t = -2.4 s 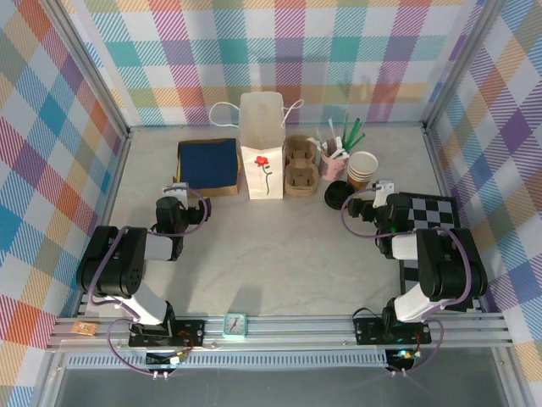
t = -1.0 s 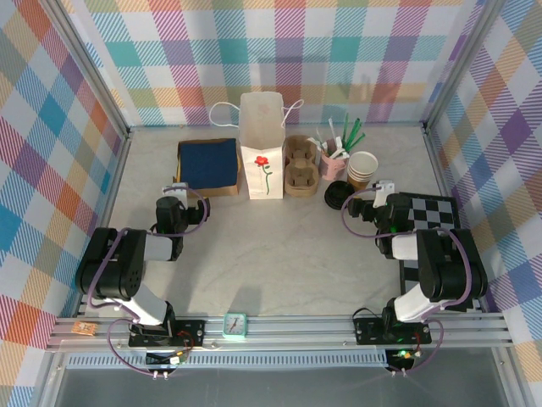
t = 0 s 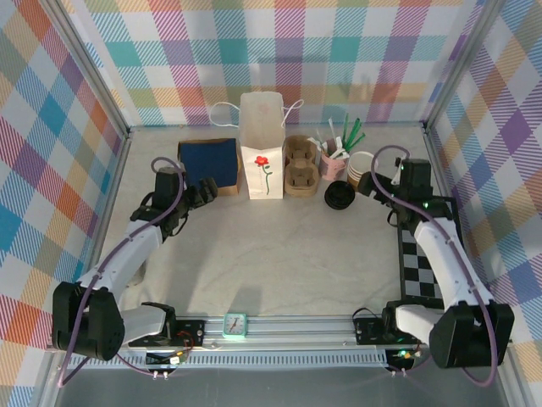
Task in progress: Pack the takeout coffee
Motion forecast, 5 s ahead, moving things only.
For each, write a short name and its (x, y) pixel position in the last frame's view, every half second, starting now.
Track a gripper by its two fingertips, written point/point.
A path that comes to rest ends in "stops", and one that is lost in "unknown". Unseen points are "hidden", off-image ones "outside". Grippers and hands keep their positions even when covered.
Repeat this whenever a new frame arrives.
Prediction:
brown paper cup: (362, 168) (362, 168) (362, 168) (362, 168) (362, 168) (362, 168) (361, 167) (359, 168) (362, 165) (365, 157) (368, 150)
robot's left gripper: (181, 197)/(209, 185) (202, 219)/(227, 210) (201, 222)/(226, 215) (202, 228)/(226, 221) (202, 230)/(226, 223) (202, 230)/(226, 223) (203, 231)/(226, 224) (204, 232)/(227, 225) (204, 229)/(228, 221) (204, 227)/(228, 219) (203, 225)/(226, 217)
robot's right gripper: (365, 182)/(393, 193) (364, 171)/(390, 183) (365, 169)/(389, 180) (366, 168)/(387, 179) (368, 166)/(382, 173) (369, 165)/(379, 171) (371, 168)/(376, 171) (373, 169)/(375, 171) (375, 165)/(377, 166) (379, 160)/(380, 161) (388, 148)/(390, 149)

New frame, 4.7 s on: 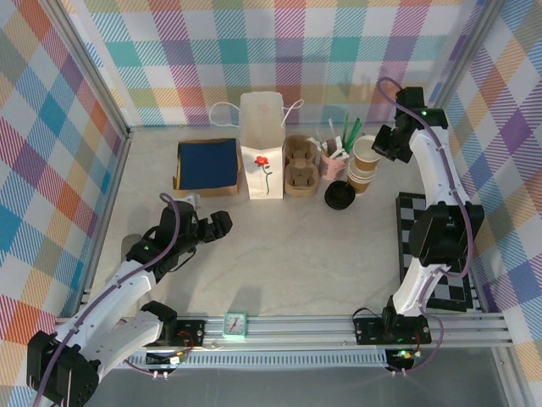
brown paper cup: (367, 153) (370, 147) (351, 170) (327, 201) (314, 218) (301, 234) stops
robot's left gripper: (204, 226)/(227, 218) (203, 224)/(226, 217) (204, 227)/(226, 220) (203, 233)/(225, 225) (204, 237)/(225, 228) stops
robot's right gripper: (383, 153)/(384, 154) (390, 147)/(391, 147) (366, 171)/(368, 172) (342, 197)/(344, 197) (328, 215)/(329, 215) (314, 228)/(316, 228) (309, 229)/(311, 229) (309, 228)/(313, 228) (309, 228)/(320, 228) (314, 213)/(334, 211) (326, 201)/(352, 198)

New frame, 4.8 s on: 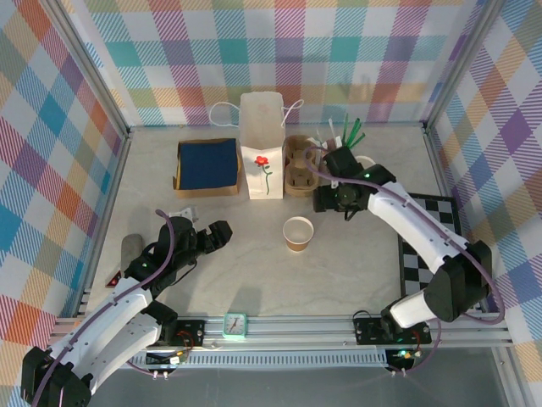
black cup lid: hidden (340, 194) (340, 194) (340, 194) (340, 194) (340, 194) (340, 194) (341, 194) (330, 188) (316, 180) (295, 171)
robot's left gripper: (207, 236)/(228, 227) (209, 237)/(229, 228) (208, 235)/(229, 227) (206, 237)/(227, 229) (206, 237)/(227, 229) (205, 237)/(227, 229) (205, 237)/(227, 229) (205, 237)/(227, 229) (205, 236)/(227, 228) (208, 227)/(229, 219) (223, 216)/(239, 209)
robot's right gripper: (321, 203)/(345, 202) (330, 199)/(353, 194) (328, 204)/(343, 198) (328, 200)/(339, 195) (329, 201)/(338, 197) (329, 201)/(336, 197) (330, 200)/(335, 197) (331, 201)/(334, 199) (331, 194)/(334, 193) (315, 186)/(318, 185) (293, 173)/(294, 172)

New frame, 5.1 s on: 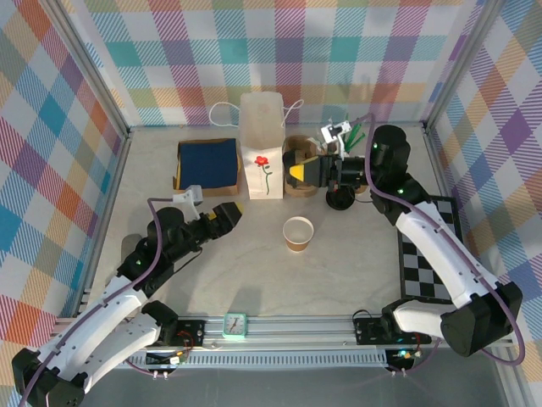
black cup lid: (290, 169) (290, 151) (289, 144) (286, 140) (285, 142) (285, 141) (285, 141) (285, 141) (285, 140) stops
robot's left gripper: (226, 213)/(241, 206) (254, 180)/(258, 174) (269, 161)/(265, 159) (275, 160)/(270, 157) (279, 159)/(273, 156) (277, 157)/(272, 155) (277, 156)/(272, 153) (275, 154)/(270, 152) (273, 153)/(269, 152) (271, 151)/(268, 150) (268, 150)/(266, 149)
robot's right gripper: (292, 171)/(292, 170) (297, 156)/(295, 154) (295, 146)/(292, 144) (297, 146)/(294, 144) (295, 147)/(292, 146) (295, 147)/(292, 146) (295, 148)/(293, 147) (297, 148)/(295, 147) (296, 149)/(294, 148) stops

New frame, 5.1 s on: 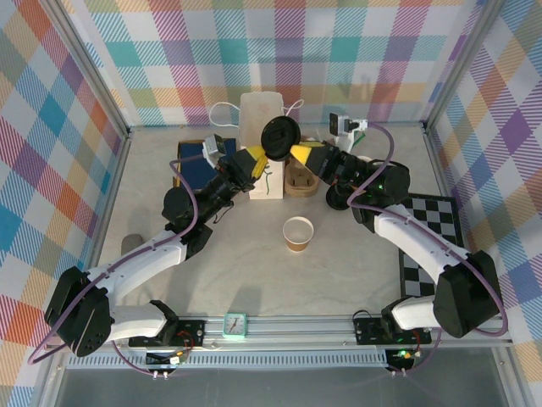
black cup lid: (280, 138) (279, 137) (282, 145) (283, 163) (283, 196) (285, 215) (289, 222) (291, 225) stops
robot's left gripper: (267, 150)/(265, 149) (265, 148)/(263, 148) (267, 153)/(266, 153) (266, 167)/(266, 167) (267, 200)/(268, 200) (273, 222)/(273, 221) (276, 224)/(276, 224) (278, 227)/(278, 226) stops
robot's right gripper: (292, 150)/(291, 149) (292, 153)/(290, 151) (295, 163)/(293, 159) (317, 176)/(325, 171) (324, 182)/(339, 182) stops

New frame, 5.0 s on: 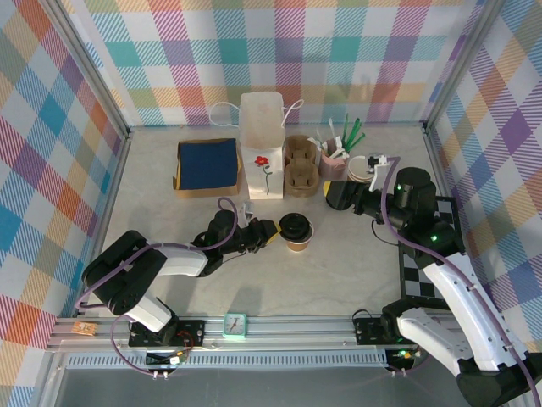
robot's left gripper: (280, 230)/(281, 228) (281, 233)/(283, 231) (282, 233)/(285, 230) (283, 234)/(286, 231) (283, 234)/(286, 231) (281, 235)/(286, 231) (277, 232)/(285, 227) (282, 233)/(291, 229) (284, 236)/(294, 232) stops
robot's right gripper: (326, 184)/(340, 185) (327, 185)/(340, 185) (328, 184)/(341, 184) (328, 184)/(341, 185) (328, 184)/(342, 185) (326, 185)/(341, 186) (315, 201)/(333, 206) (309, 213)/(324, 217) (304, 218)/(318, 221) (303, 220)/(315, 223) (304, 221)/(313, 223)

